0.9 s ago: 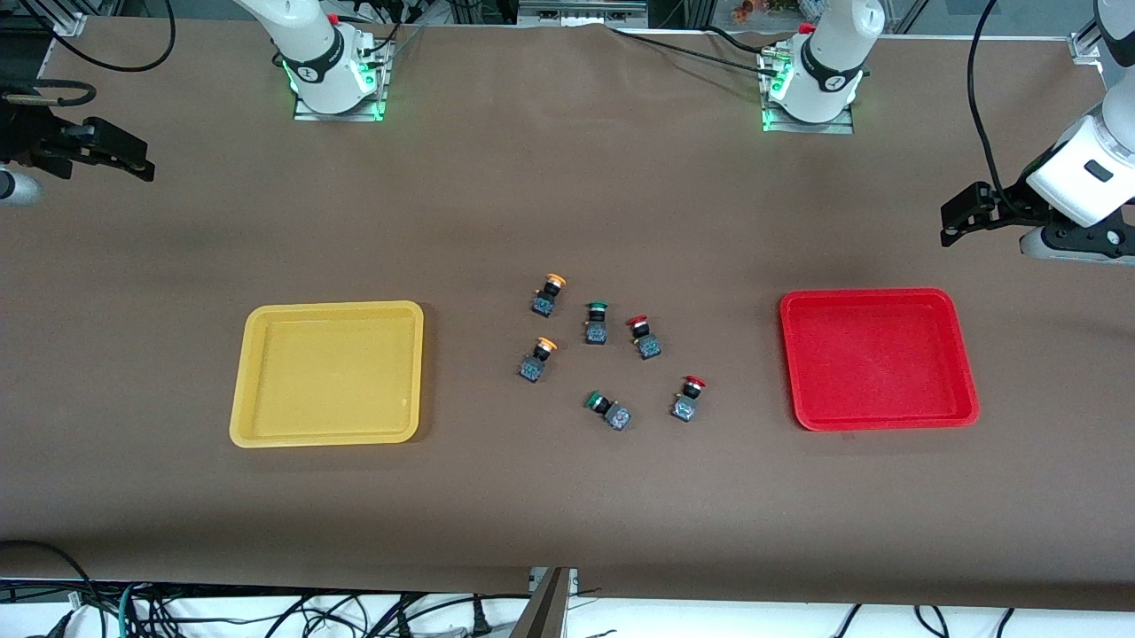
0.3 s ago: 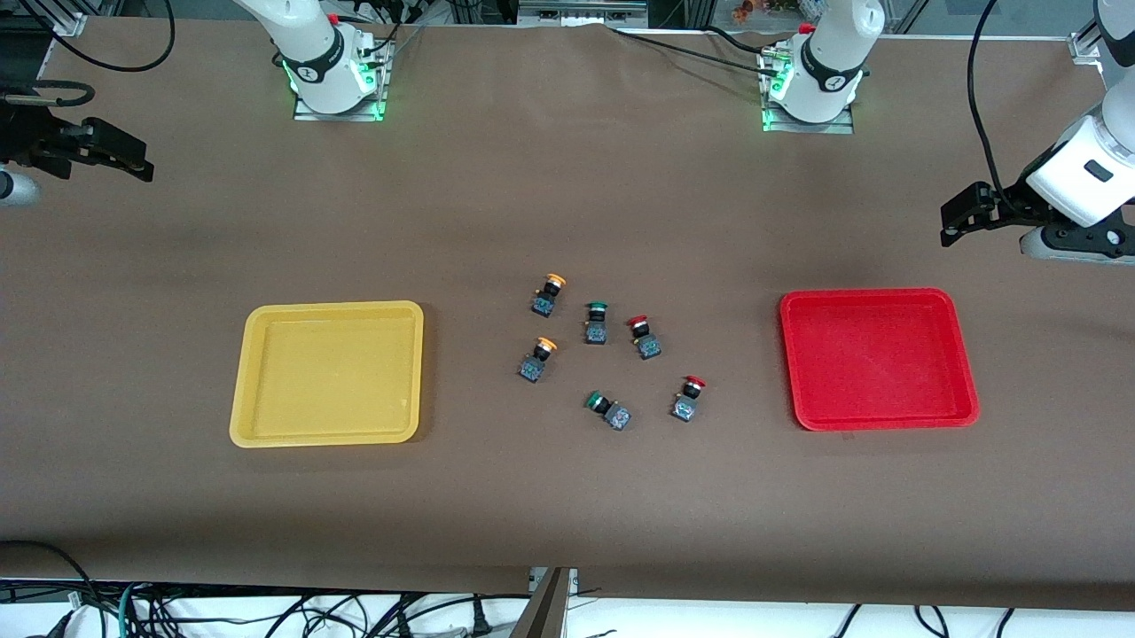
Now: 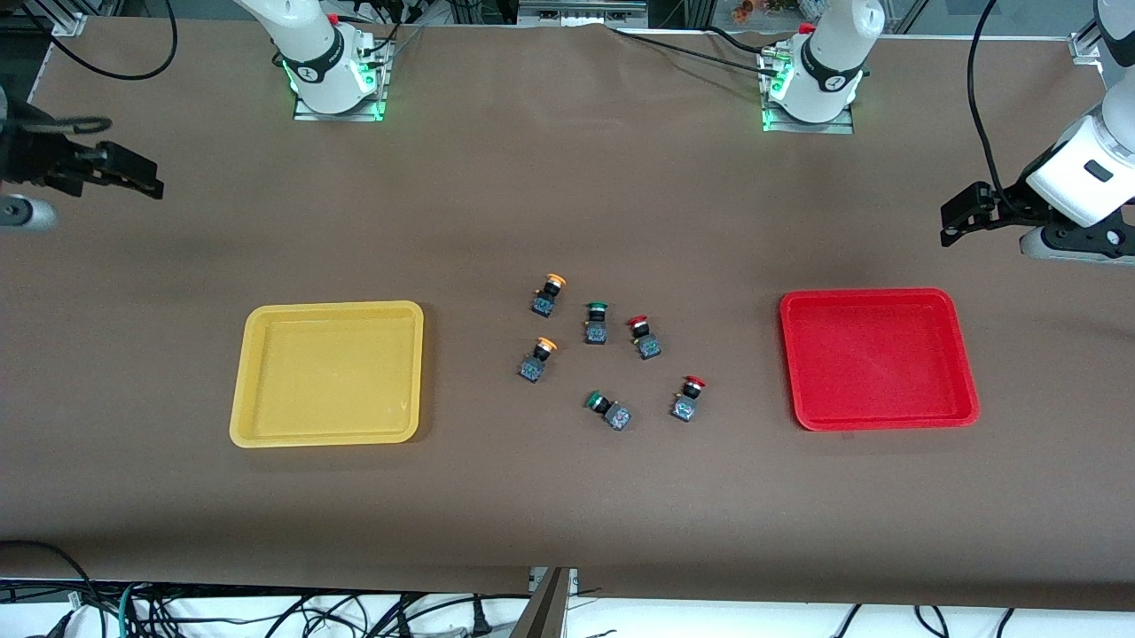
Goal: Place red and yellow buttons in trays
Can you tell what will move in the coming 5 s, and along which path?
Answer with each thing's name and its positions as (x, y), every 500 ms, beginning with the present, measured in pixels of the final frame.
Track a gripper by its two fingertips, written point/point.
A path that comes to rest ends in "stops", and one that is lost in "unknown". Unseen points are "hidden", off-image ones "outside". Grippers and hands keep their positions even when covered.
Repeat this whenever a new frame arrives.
yellow push button: (537, 360) (537, 360) (537, 360) (537, 360) (537, 360) (537, 360) (486, 369) (360, 365) (286, 360) hidden (286, 360)
red push button: (688, 399) (688, 399) (688, 399) hidden hidden hidden hidden hidden hidden (818, 349) (818, 349)
robot's left gripper: (944, 240)/(1017, 245) (864, 282)/(930, 295) (757, 395)/(814, 414) (673, 405)/(719, 426) (655, 395)/(697, 417) (667, 400)/(688, 411) (759, 365)/(780, 376) (824, 350)/(842, 363) (806, 343)/(839, 366) (712, 342)/(762, 354) (634, 354)/(680, 346)
robot's right gripper: (83, 189)/(157, 191) (126, 250)/(193, 253) (311, 329)/(361, 349) (456, 349)/(496, 376) (501, 349)/(540, 371) (515, 349)/(547, 366) (501, 361)/(519, 368) (332, 365)/(354, 368) (269, 355)/(289, 358) (307, 356)/(354, 363) (449, 321)/(493, 337)

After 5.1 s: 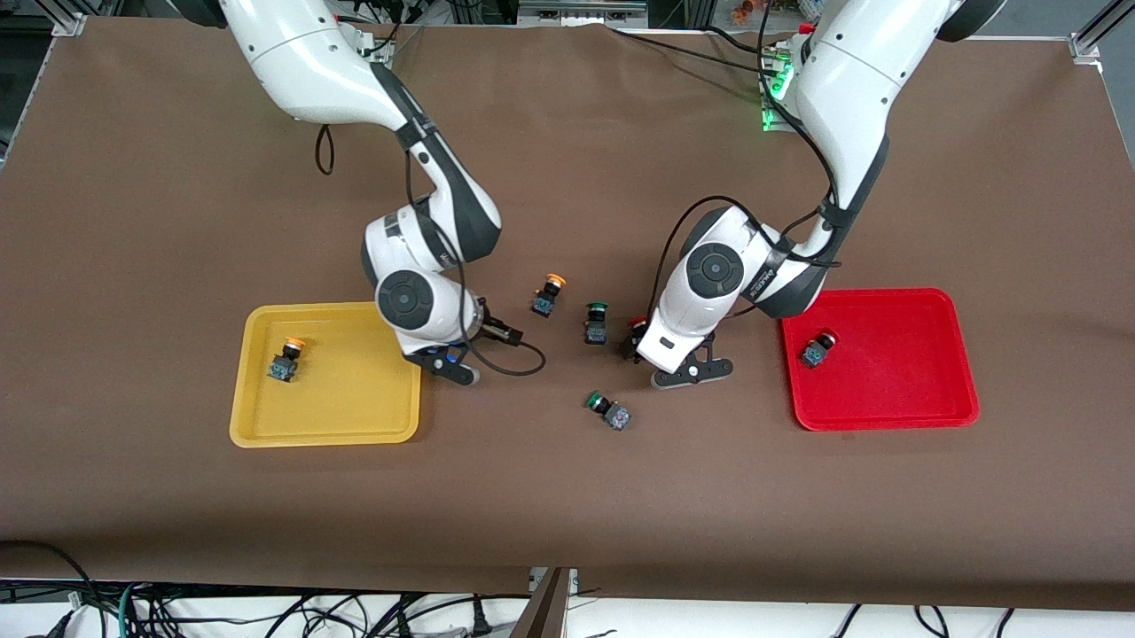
yellow push button: (548, 294) (548, 294) (535, 298) (440, 327) (357, 353) stops
red push button: (644, 339) hidden hidden hidden hidden hidden (881, 367) stops
robot's left gripper: (635, 357)/(681, 349) (625, 347)/(670, 342) (632, 343)/(657, 339) (688, 347)/(711, 347) (811, 348)/(835, 356) (887, 353)/(907, 367) (878, 349)/(920, 380) (925, 305)/(992, 334) (953, 281)/(1030, 307) (942, 281)/(1019, 291) (950, 254)/(1021, 254)
robot's right gripper: (465, 318)/(508, 335) (519, 293)/(561, 309) (532, 290)/(558, 299) (462, 321)/(483, 327) (347, 350)/(368, 353) (296, 348)/(347, 355) (170, 278)/(234, 280) (82, 201)/(160, 202) (77, 169)/(154, 170) (78, 173)/(154, 175) (80, 178)/(157, 179)

